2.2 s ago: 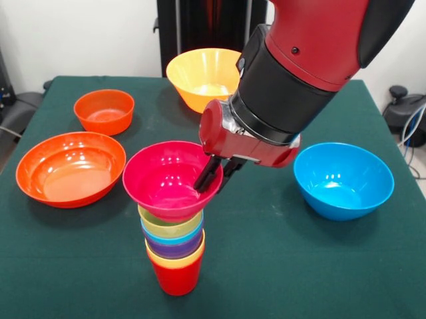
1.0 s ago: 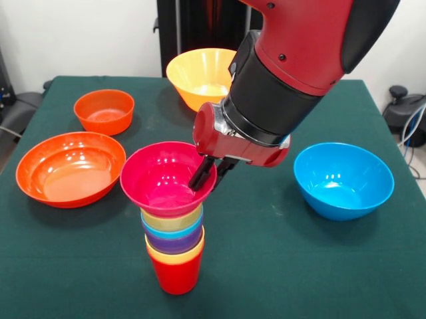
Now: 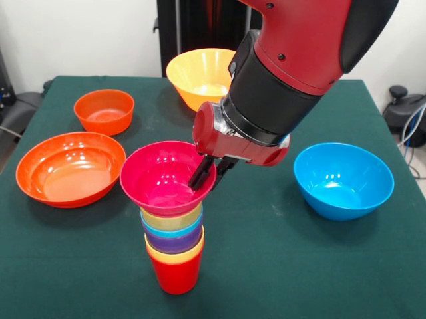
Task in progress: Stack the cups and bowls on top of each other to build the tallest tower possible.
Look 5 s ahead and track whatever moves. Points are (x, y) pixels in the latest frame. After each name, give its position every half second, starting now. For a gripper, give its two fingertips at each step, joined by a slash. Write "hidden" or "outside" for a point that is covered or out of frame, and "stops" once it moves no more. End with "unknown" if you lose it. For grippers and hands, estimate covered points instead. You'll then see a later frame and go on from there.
gripper: (204, 190)/(204, 190) (208, 191)/(200, 190) (218, 193)/(189, 189) (218, 194)/(189, 189) (219, 193)/(190, 189) (227, 190)/(198, 185) (249, 178)/(220, 173) (273, 175)/(244, 171) (289, 177)/(259, 171) (305, 177)/(275, 170) (327, 175)/(297, 167)

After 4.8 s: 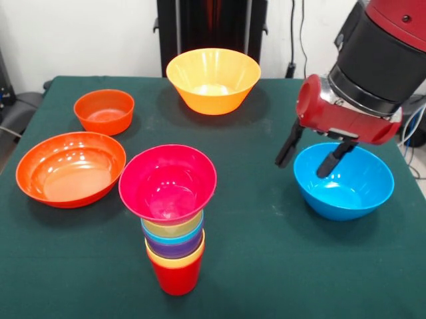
gripper: (319, 176)/(290, 169) (333, 175)/(303, 166) (336, 174)/(307, 163) (345, 177)/(316, 165) (366, 178)/(336, 166) (391, 180)/(359, 169) (407, 195)/(375, 183) (396, 203)/(366, 191) (384, 199)/(356, 187) (384, 199)/(357, 187) (396, 210)/(368, 197)

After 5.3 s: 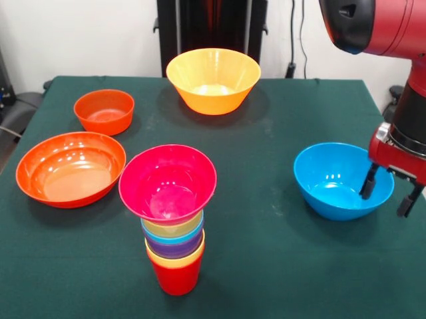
blue bowl: (343, 181) (343, 181) (343, 181) (341, 179) (340, 179) (337, 178) (332, 176) (318, 165) (293, 145) (271, 125) (246, 98)
gripper: (400, 214)/(372, 201) (389, 219)/(363, 205) (378, 221)/(354, 208) (371, 222)/(348, 209) (373, 223)/(350, 210) (365, 215)/(361, 212) (366, 211)/(363, 209) (347, 202)/(345, 201) (320, 185)/(317, 183) (295, 168)/(293, 166) (272, 143)/(270, 141)

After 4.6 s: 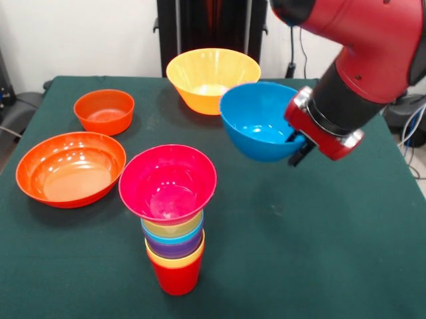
blue bowl: (266, 121) (240, 96) (214, 85) (192, 73) (191, 43) (197, 15) (190, 23) (176, 56) (175, 95) (180, 116) (168, 119)
gripper: (290, 163)/(287, 161) (270, 141)/(267, 138) (246, 133)/(243, 131) (227, 123)/(224, 121) (230, 94)/(227, 92) (244, 67)/(241, 65) (249, 75)/(245, 72) (243, 108)/(239, 106) (241, 146)/(237, 144) (243, 165)/(238, 164) (233, 167)/(229, 165)

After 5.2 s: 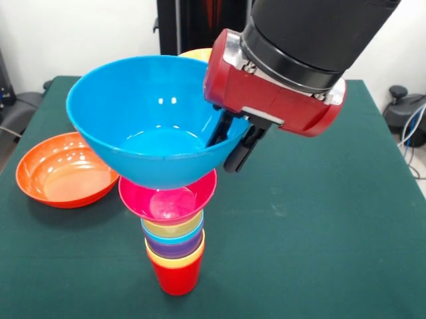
blue bowl: (160, 120) (138, 124) (140, 132) (150, 144) (154, 144) (165, 147) (177, 142) (175, 134) (164, 131) (148, 132) (137, 135)
gripper: (226, 169)/(221, 167) (211, 171)/(206, 169) (213, 178)/(209, 176) (220, 189)/(216, 188) (224, 188)/(220, 187) (235, 191)/(231, 190) (250, 187)/(245, 186) (242, 179)/(237, 177) (234, 174)/(230, 173) (221, 178)/(217, 177) (208, 180)/(203, 178)

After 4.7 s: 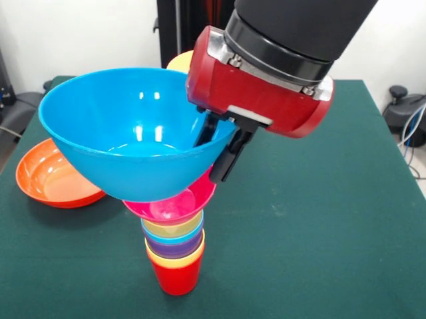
blue bowl: (139, 133) (135, 136) (136, 137) (137, 138) (140, 140) (146, 140) (148, 139) (146, 138) (151, 139) (165, 141) (180, 142)
gripper: (213, 179)/(209, 178) (208, 181)/(203, 180) (208, 183)/(203, 181) (208, 184)/(203, 183) (209, 185)/(205, 184) (215, 185)/(210, 184) (216, 185)/(212, 184) (209, 182)/(205, 181) (209, 183)/(205, 182) (225, 184)/(221, 182) (237, 184)/(233, 183)

